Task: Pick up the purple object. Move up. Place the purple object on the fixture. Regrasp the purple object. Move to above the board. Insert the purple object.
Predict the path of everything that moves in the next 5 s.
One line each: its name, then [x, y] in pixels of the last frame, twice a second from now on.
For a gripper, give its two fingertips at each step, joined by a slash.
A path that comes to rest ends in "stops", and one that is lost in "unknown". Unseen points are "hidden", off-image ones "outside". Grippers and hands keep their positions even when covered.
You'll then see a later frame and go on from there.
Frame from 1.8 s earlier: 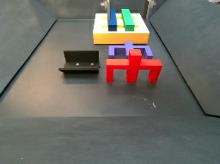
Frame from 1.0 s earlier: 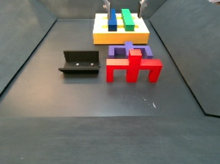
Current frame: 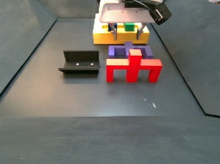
purple three-pronged block: [130, 51] [130, 51] [130, 51] [131, 50] [131, 49] [131, 43] [130, 37] [121, 34] [109, 28] [98, 25] [90, 28]
gripper: [115, 39]/[136, 38] [117, 45]/[137, 45] [123, 47]/[131, 46] [124, 46]/[133, 46] [124, 45]/[133, 45] [124, 43]/[133, 43] [124, 32]/[134, 32] [116, 29]/[126, 29] [104, 19]/[115, 19] [94, 14]/[105, 15] [85, 14]/[96, 15]

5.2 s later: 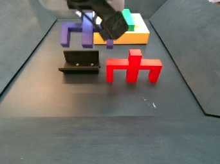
purple three-pronged block: [87, 30] [81, 43] [76, 53] stops
gripper: [82, 19]/[93, 19] [76, 32]/[87, 33] [70, 41]/[82, 41] [61, 36]/[87, 37] [59, 29]/[85, 30] [58, 30]/[84, 30] [56, 26]/[82, 27] [59, 35]/[85, 37] [61, 40]/[87, 42] [63, 42]/[88, 44] [64, 44]/[89, 46]

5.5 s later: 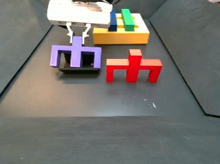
purple three-pronged block: [76, 53] [78, 52] [79, 47] [75, 30] hidden hidden hidden hidden hidden hidden [117, 0]
gripper: [72, 44]/[83, 44] [73, 42]/[84, 43] [75, 43]/[86, 44] [69, 15]/[82, 16] outside outside outside outside outside outside outside

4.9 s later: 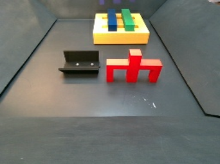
purple three-pronged block: [117, 0] [116, 1] [114, 1] [116, 1] [117, 2] [119, 2] [119, 2] [118, 2] [120, 2] [120, 3] [120, 6]

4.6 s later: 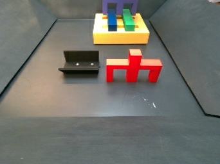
gripper: outside outside outside stops

